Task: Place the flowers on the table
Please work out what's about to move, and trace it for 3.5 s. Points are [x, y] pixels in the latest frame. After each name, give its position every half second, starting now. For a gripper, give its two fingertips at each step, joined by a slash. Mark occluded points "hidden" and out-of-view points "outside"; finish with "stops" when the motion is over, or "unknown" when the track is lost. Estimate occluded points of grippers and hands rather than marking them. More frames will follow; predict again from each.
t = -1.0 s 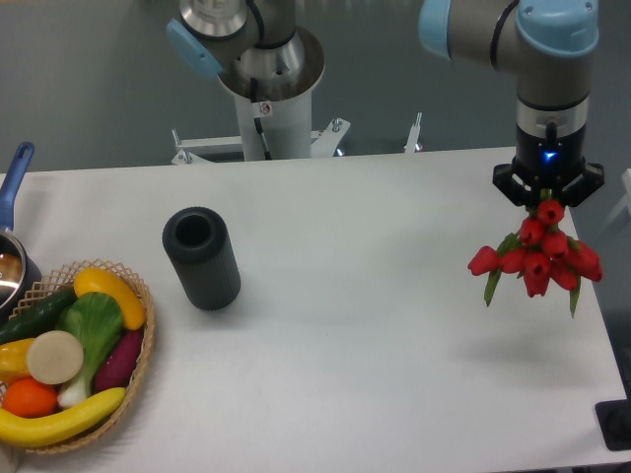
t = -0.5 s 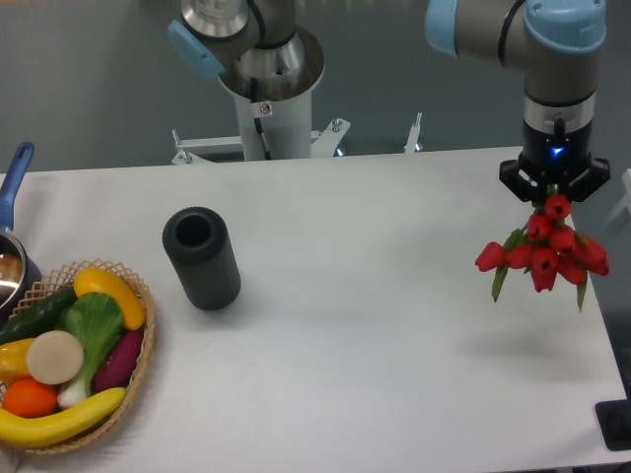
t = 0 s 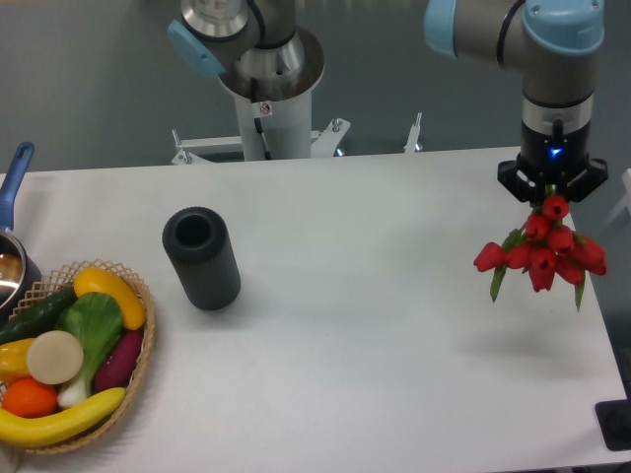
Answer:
bunch of red tulips: [546, 236] [487, 277] [421, 318] [401, 329] [386, 340] [389, 348] stops
gripper: [546, 216]/[546, 216] [507, 245]/[507, 245] [414, 312]/[414, 312] [399, 317]/[399, 317] [395, 330]/[386, 327] [420, 336]/[368, 318] [451, 319]/[396, 305] unknown

